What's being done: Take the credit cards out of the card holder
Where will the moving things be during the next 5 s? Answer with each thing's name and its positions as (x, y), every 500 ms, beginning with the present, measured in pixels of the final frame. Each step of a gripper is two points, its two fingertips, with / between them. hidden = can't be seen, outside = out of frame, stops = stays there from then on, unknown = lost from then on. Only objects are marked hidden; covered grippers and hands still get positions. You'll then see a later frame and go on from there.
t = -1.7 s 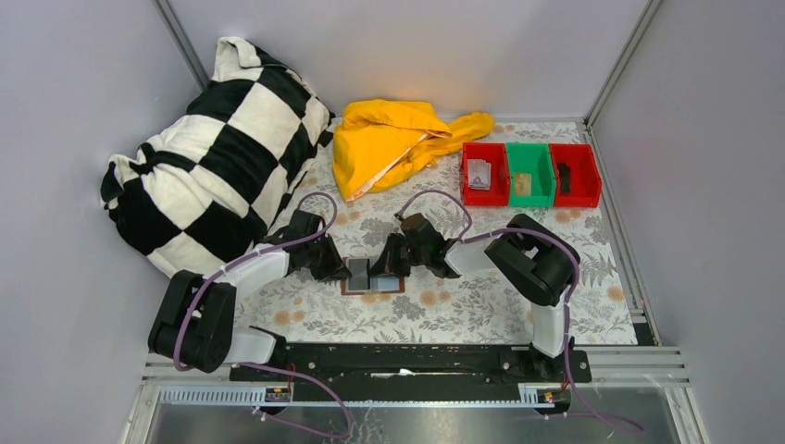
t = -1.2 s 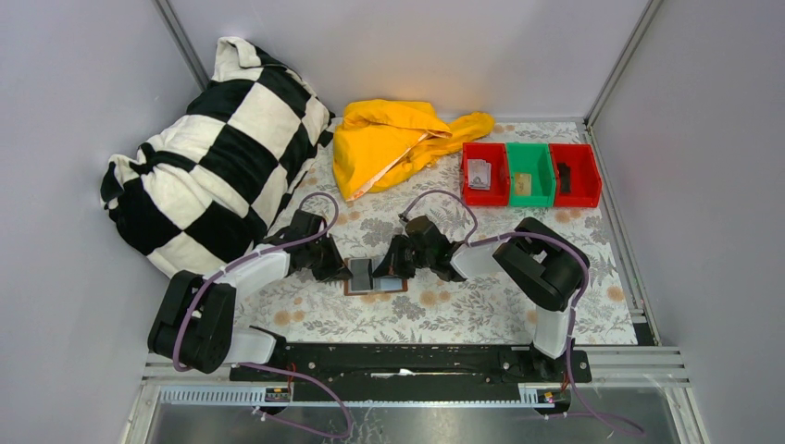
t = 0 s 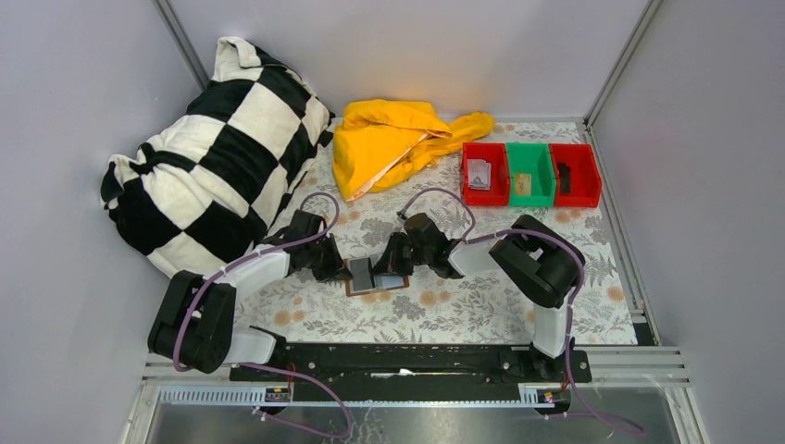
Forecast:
black credit card: (363, 275) (372, 272) (375, 272) stops
robot's left gripper: (352, 277)/(352, 277) (355, 278)/(355, 278) (357, 278)/(357, 278) (358, 280)/(358, 280) (359, 280)/(359, 280) (360, 281)/(360, 281) (367, 265)/(368, 265) (371, 264)/(372, 263) (367, 272)/(368, 271) stops
robot's right gripper: (371, 272)/(371, 272) (383, 268)/(383, 268) stops

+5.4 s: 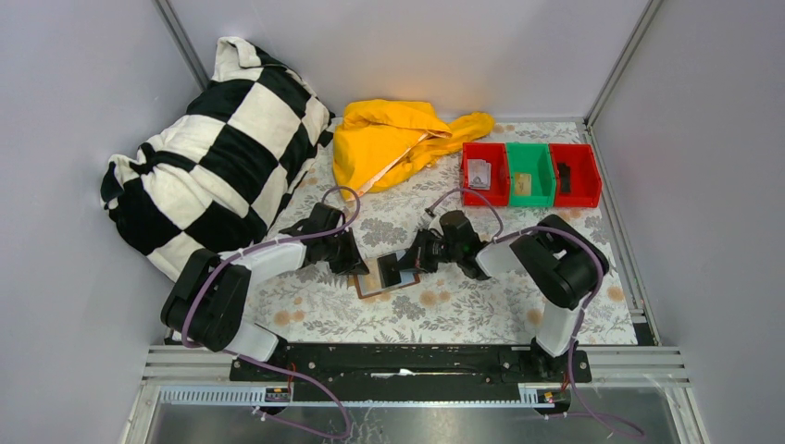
black credit card: (389, 270) (399, 265) (416, 229) (500, 156) (575, 127) (568, 142) (563, 168) (565, 172) (567, 176) stops
robot's left gripper: (368, 272)/(368, 272) (368, 252)/(369, 251) (358, 240)/(360, 240) (353, 247)/(355, 246) (353, 250)/(356, 250) (355, 250)/(358, 249) (359, 249)/(362, 248) (358, 249)/(361, 248) (357, 249)/(360, 247) (351, 258)/(356, 256) (354, 270)/(361, 268)
robot's right gripper: (395, 267)/(395, 267) (405, 262)/(405, 262) (415, 228)/(415, 228) (507, 157)/(507, 157) (592, 127)/(592, 127) (582, 148)/(582, 148) (572, 164)/(572, 164) (567, 167)/(584, 166) (575, 134)/(594, 135) (434, 189)/(454, 185) (398, 260)/(410, 260)

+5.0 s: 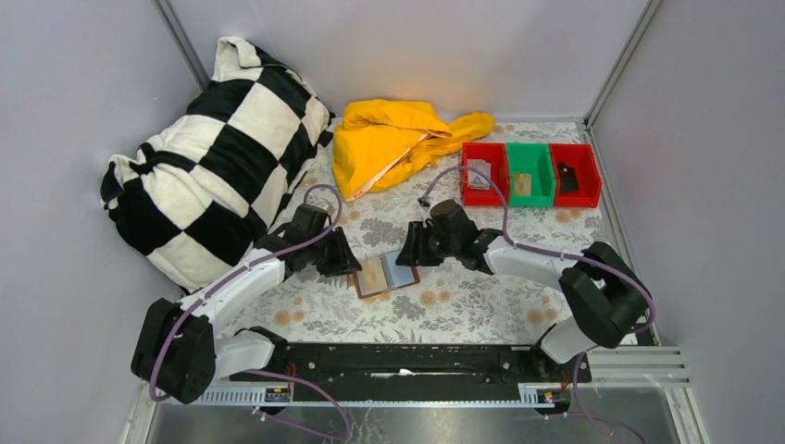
gold credit card: (372, 276) (372, 276) (372, 276) (372, 276) (374, 275) (375, 275) (381, 274) (395, 274) (405, 275) stops
robot's left gripper: (354, 271)/(361, 268) (360, 274)/(367, 271) (363, 279)/(367, 277) (364, 278)/(368, 276) (365, 272)/(370, 270) (365, 273)/(371, 271) (371, 272)/(377, 270) (395, 268)/(400, 265) (395, 254)/(402, 251) (377, 268)/(385, 264) (388, 275)/(395, 271)
robot's right gripper: (396, 261)/(407, 261) (382, 273)/(391, 273) (382, 275)/(385, 275) (382, 276)/(384, 277) (400, 252)/(406, 252) (413, 261)/(419, 262) (411, 264)/(417, 265) (411, 265)/(416, 266) (426, 262)/(431, 263) (393, 266)/(398, 266) (400, 269)/(406, 270)

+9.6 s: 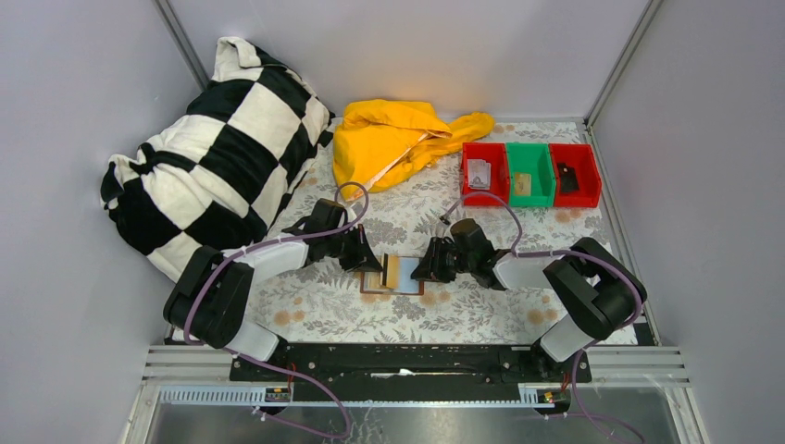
gold credit card: (390, 271) (390, 271) (390, 271) (391, 271) (391, 258) (393, 239) (397, 223) (418, 202) (481, 171) (523, 177) (526, 184)
robot's left gripper: (382, 269)/(382, 269) (383, 269)/(383, 269) (382, 269)/(383, 269) (383, 272)/(388, 270) (391, 276)/(391, 276) (393, 241)/(393, 241) (395, 230)/(395, 230) (389, 229)/(394, 228) (360, 236)/(374, 233) (349, 236)/(364, 233) (345, 244)/(361, 241)
robot's right gripper: (411, 276)/(416, 277) (408, 274)/(414, 275) (400, 271)/(404, 271) (396, 272)/(399, 272) (396, 272)/(399, 272) (401, 232)/(416, 236) (399, 217)/(401, 220) (400, 219)/(400, 219) (507, 163)/(507, 163) (548, 166)/(548, 166) (529, 175)/(546, 171)

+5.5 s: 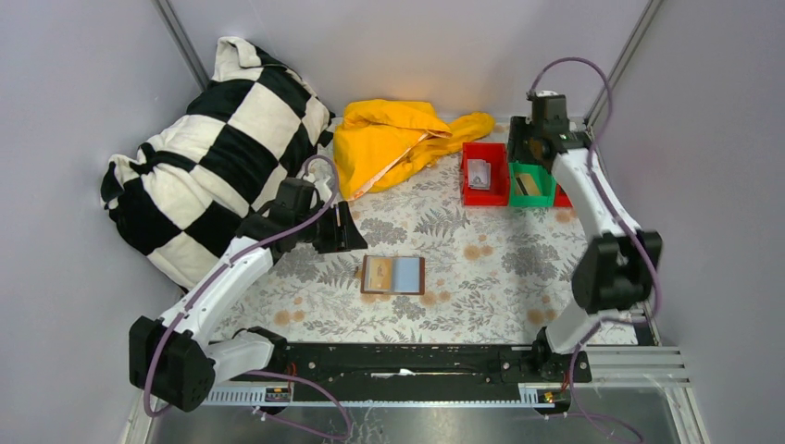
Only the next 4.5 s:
robot's left gripper: (352, 248)/(367, 245) (360, 263)/(375, 259) (362, 274)/(372, 270) (365, 277)/(373, 274) (370, 275)/(370, 275) (372, 275)/(372, 275) (378, 277)/(378, 277) stops
robot's right gripper: (509, 156)/(531, 157) (404, 272)/(417, 272) (386, 267)/(393, 268) (387, 274)/(392, 275) (389, 275)/(389, 275) (396, 279)/(396, 279) (392, 277)/(394, 278) stops

